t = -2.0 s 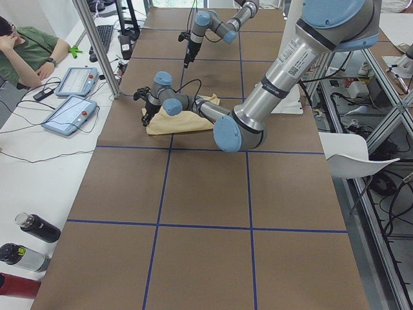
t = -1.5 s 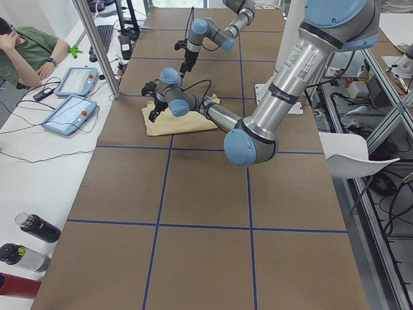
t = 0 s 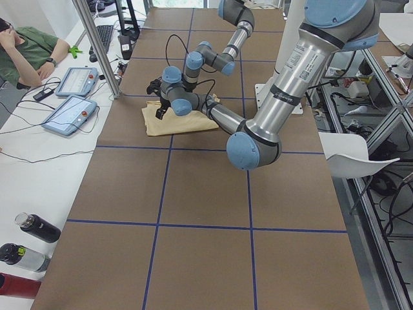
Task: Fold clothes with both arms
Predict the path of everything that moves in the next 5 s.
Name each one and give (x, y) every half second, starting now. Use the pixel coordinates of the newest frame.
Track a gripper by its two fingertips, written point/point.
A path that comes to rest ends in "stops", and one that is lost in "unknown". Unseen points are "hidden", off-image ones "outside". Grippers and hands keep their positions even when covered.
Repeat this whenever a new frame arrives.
robot's left gripper: (161, 119)/(170, 108) (161, 118)/(171, 108) (161, 118)/(170, 108) (161, 118)/(170, 108) (161, 119)/(171, 108) (171, 120)/(178, 108) (202, 127)/(204, 113) (210, 130)/(212, 118) (212, 128)/(212, 121) stops
robot's right gripper: (189, 104)/(186, 92) (190, 104)/(187, 93) (189, 102)/(186, 90) (190, 94)/(186, 82) (189, 88)/(186, 76) (188, 85)/(188, 76) (190, 81)/(193, 73) stops

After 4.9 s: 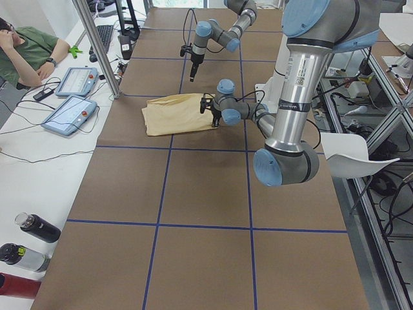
pale yellow garment: (181, 114) (181, 114) (181, 114) (181, 114) (181, 114) (181, 114) (181, 114) (182, 113) (182, 113) (191, 109) (202, 104)
robot's left gripper: (213, 128)/(214, 123) (214, 125)/(214, 125) (214, 125)/(214, 125) (214, 125)/(214, 125) (214, 124)/(214, 124) (214, 124)/(214, 123) (214, 123)/(214, 123) (214, 123)/(214, 122) (214, 121)/(214, 121) (219, 113)/(219, 113) (236, 99)/(236, 99)
robot's right gripper: (192, 82)/(195, 74) (196, 86)/(200, 79) (201, 91)/(208, 86) (202, 99)/(211, 94) (206, 102)/(215, 97) (207, 103)/(215, 99) (207, 104)/(214, 101) (208, 104)/(212, 102) (210, 103)/(210, 103) (215, 96)/(215, 96) (238, 83)/(238, 82)

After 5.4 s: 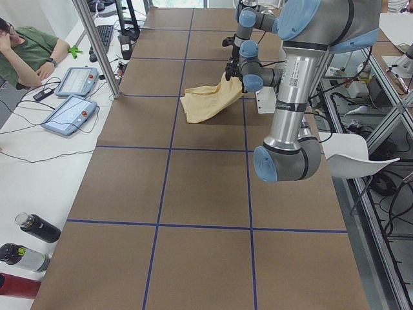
pale yellow garment: (211, 99) (207, 102) (203, 104) (201, 105) (200, 105) stops
robot's left gripper: (244, 91)/(244, 91) (233, 93)/(233, 93) (211, 96)/(211, 96) (195, 103)/(196, 102) (190, 108)/(190, 108) (183, 108)/(185, 104) (171, 114)/(179, 103) stops
robot's right gripper: (233, 77)/(234, 77) (215, 76)/(216, 76) (199, 85)/(200, 84) (195, 85)/(196, 85) (192, 88)/(193, 87) (185, 85)/(189, 82) (189, 88)/(197, 82) (201, 102)/(205, 93) (192, 102)/(194, 92) (172, 94)/(174, 84) (166, 86)/(169, 77)

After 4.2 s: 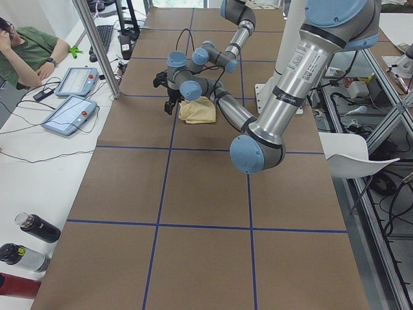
robot's left gripper: (170, 114)/(179, 103) (171, 114)/(180, 103) (173, 117)/(182, 106) (177, 129)/(186, 117) (170, 140)/(178, 127) (167, 152)/(174, 136) (164, 186)/(174, 168) (174, 208)/(182, 187) (180, 212)/(187, 191) (183, 215)/(190, 193) (187, 217)/(193, 196)
robot's right gripper: (183, 100)/(185, 90) (168, 91)/(171, 81) (167, 79)/(170, 70) (177, 53)/(178, 44) (189, 25)/(188, 18) (203, 9)/(201, 3) (206, 5)/outside stops

